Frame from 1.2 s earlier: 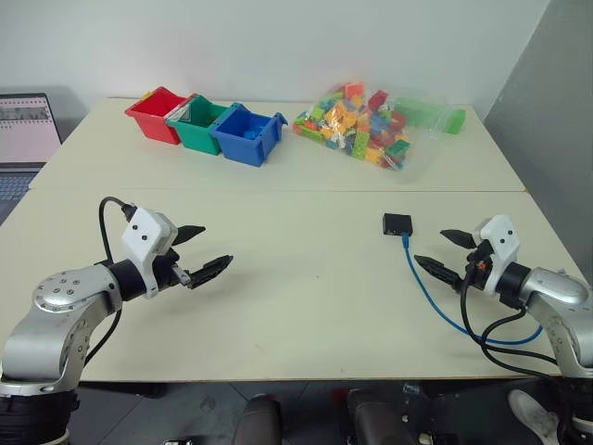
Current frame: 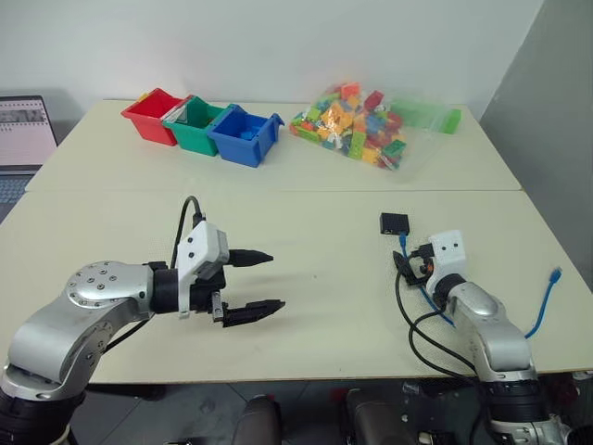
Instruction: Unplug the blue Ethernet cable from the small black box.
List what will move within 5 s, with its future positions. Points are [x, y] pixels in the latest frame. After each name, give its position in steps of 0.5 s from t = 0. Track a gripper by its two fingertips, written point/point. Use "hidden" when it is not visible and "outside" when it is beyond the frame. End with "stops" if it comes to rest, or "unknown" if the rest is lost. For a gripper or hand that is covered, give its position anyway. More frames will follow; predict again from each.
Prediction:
small black box: [396, 224] [388, 225] [336, 241] [296, 264] [289, 267] [284, 273] [279, 284] [274, 292] stops
blue Ethernet cable: [478, 313] [478, 313] [455, 295] [432, 280] [426, 278] [423, 279] [419, 283] [417, 286] [416, 286] [417, 287] [421, 290]
left gripper: [273, 259]/[285, 303] [274, 262]/[286, 305] [271, 266]/[279, 298] [276, 261]/[280, 281] [284, 259]/[289, 268] [283, 268]/[287, 273] [279, 280]/[282, 285] [276, 289]/[278, 295] stops
right gripper: [410, 251]/[393, 251] [402, 243]/[394, 245] [361, 241]/[358, 246] [325, 245]/[325, 253] [319, 245]/[319, 253] [317, 248]/[318, 268] [312, 254]/[312, 283] [301, 262]/[298, 289] [295, 268]/[291, 289] [296, 271]/[292, 288] [301, 279]/[296, 289]

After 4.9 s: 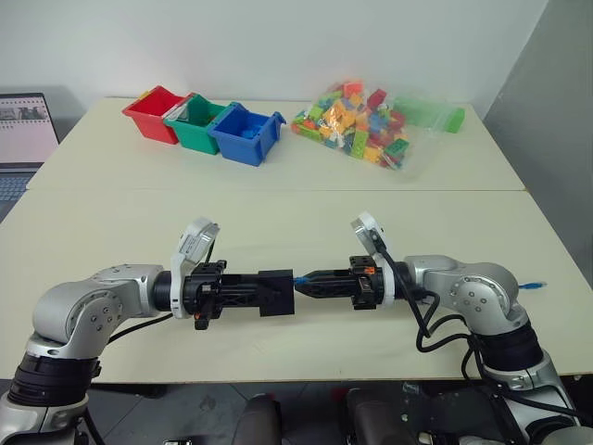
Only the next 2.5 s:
small black box: [276, 293] [273, 293] [268, 291] [258, 281] [224, 245] [196, 216]
blue Ethernet cable: [420, 289] [440, 279] [463, 266] [479, 258] stops
left gripper: [278, 289]/[280, 296] [275, 290]/[277, 296] [270, 288]/[272, 293] [260, 278]/[263, 284] [224, 240]/[231, 248] [188, 213]/[208, 222]
right gripper: [300, 277]/[295, 287] [319, 259]/[314, 267] [341, 233]/[338, 239] [354, 221]/[350, 229] [339, 221]/[332, 241] [327, 222]/[317, 251]

